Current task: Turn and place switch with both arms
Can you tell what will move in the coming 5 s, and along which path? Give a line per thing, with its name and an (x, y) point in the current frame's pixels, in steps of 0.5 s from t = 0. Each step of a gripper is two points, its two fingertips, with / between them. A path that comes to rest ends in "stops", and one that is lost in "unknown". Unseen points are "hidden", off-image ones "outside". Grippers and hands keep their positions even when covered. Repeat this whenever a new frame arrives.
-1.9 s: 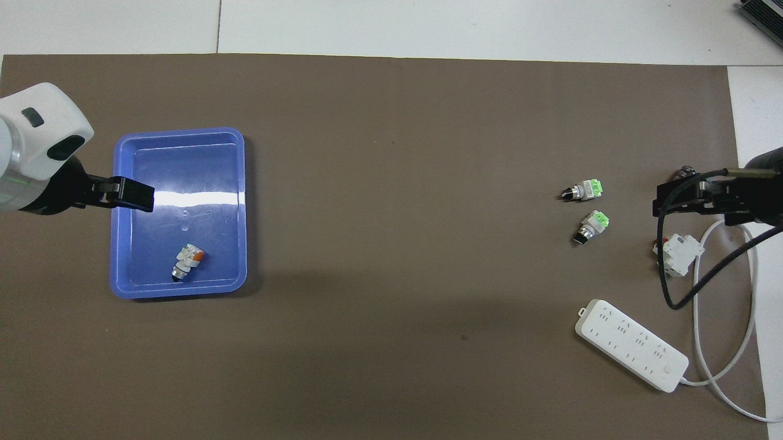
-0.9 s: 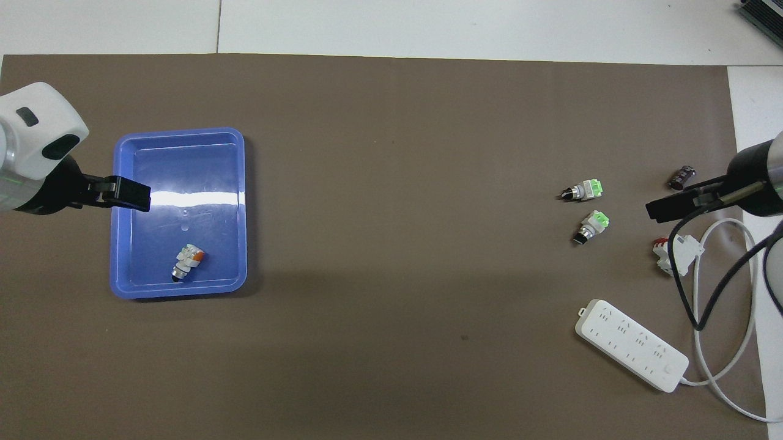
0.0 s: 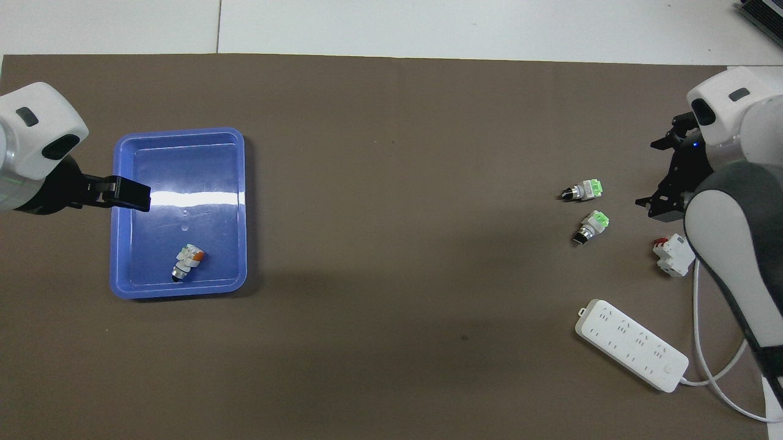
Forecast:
green and white rotary switch with black knob: (582, 191) (582, 191) (582, 191) (582, 191) (582, 191) (582, 189) (567, 177) (528, 170) (484, 175) (442, 180) (425, 182)
robot's left gripper: (142, 203)/(78, 200) (142, 203)/(78, 200) (142, 203)/(78, 200) (142, 203)/(78, 200) (142, 203)/(78, 200) (142, 203)/(78, 200) (142, 203)/(78, 200) (142, 203)/(78, 200) (142, 203)/(78, 200) (154, 203)/(90, 199) (219, 220)/(159, 211)
robot's right gripper: (661, 145)/(647, 198) (624, 141)/(634, 189) (605, 151)/(625, 190) (594, 159)/(615, 194) (587, 167)/(604, 200) (589, 175)/(596, 191) (580, 164)/(586, 182) (531, 156)/(536, 177) (484, 158)/(486, 183) (448, 168)/(448, 194) (434, 169)/(433, 196)

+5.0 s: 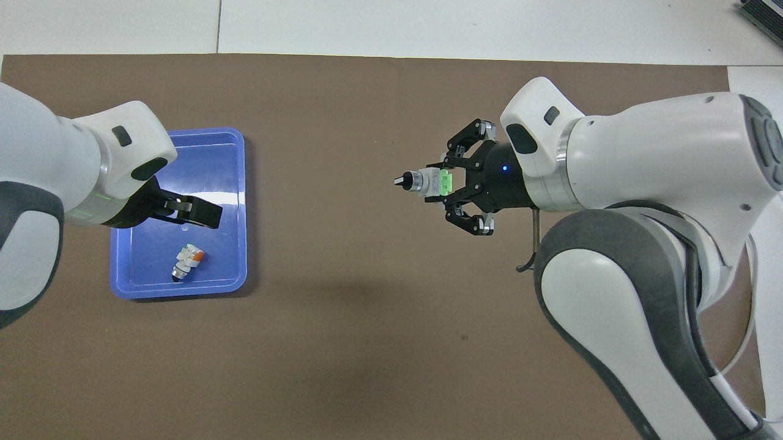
robot's left gripper: (212, 219)/(151, 209) (279, 222)/(232, 237) (300, 196)/(278, 227) (346, 185)/(335, 215) (367, 170)/(364, 194) (383, 171)/(381, 192) (393, 175)/(390, 197) (396, 174)/(394, 195) (394, 171)/(391, 191) (393, 172)/(391, 187) (393, 175)/(392, 182)

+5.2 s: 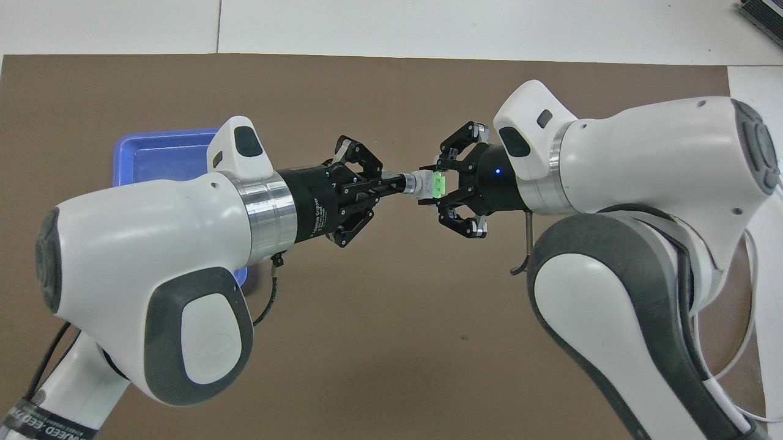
green and white rotary switch with black knob: (418, 183) (418, 184) (418, 187) (419, 191) (421, 198) (422, 205) (422, 216) (424, 218) (405, 212) (324, 195) (220, 204)
robot's left gripper: (393, 174)/(392, 182) (394, 175)/(392, 181) (395, 176)/(392, 182) (398, 184)/(393, 188) (403, 192)/(398, 193) (405, 201)/(399, 200) (403, 214)/(398, 211) (405, 220)/(399, 218) (389, 236)/(384, 234) (313, 211)/(308, 209) (205, 221)/(200, 219)
robot's right gripper: (428, 171)/(427, 199) (428, 172)/(427, 199) (427, 174)/(427, 201) (428, 180)/(427, 207) (431, 186)/(431, 213) (431, 193)/(432, 220) (430, 203)/(431, 230) (430, 201)/(432, 230) (453, 157)/(455, 220) (503, 141)/(500, 202) (586, 133)/(569, 190)

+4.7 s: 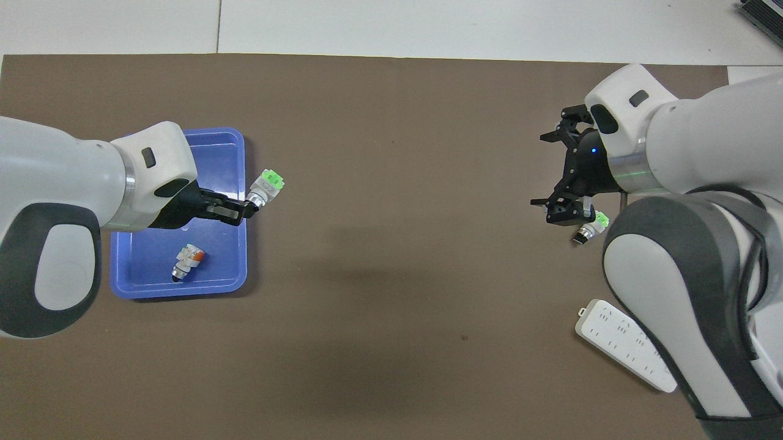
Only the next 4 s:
green and white rotary switch with black knob: (263, 191) (178, 217) (144, 234) (154, 232) (169, 237) (171, 245) (172, 252) stops
robot's left gripper: (250, 208)/(244, 206) (162, 235)/(157, 233) (124, 251)/(119, 249) (133, 246)/(129, 243) (145, 247)/(139, 242) (163, 254)/(129, 229) (191, 251)/(151, 231) (177, 232)/(129, 221) (136, 239)/(79, 226)
robot's right gripper: (547, 139)/(538, 199) (602, 132)/(569, 182) (650, 149)/(592, 174) (698, 178)/(631, 182) (738, 192)/(666, 190) (729, 206)/(659, 204) (724, 214)/(655, 208) (727, 207)/(657, 200) (730, 207)/(660, 200)

